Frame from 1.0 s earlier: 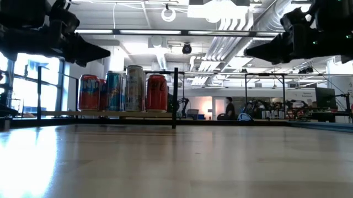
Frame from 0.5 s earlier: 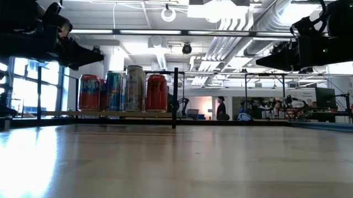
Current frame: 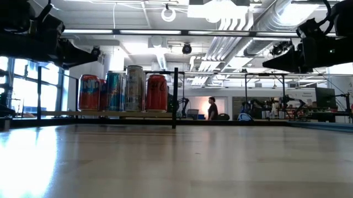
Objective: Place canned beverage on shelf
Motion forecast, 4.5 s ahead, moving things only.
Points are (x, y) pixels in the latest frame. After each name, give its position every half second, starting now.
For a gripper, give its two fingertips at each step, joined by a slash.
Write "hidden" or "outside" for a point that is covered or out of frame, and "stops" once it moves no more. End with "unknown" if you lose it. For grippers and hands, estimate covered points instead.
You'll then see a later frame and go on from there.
robot's right gripper: (263, 65)/(263, 65) (267, 59)/(267, 59) stops

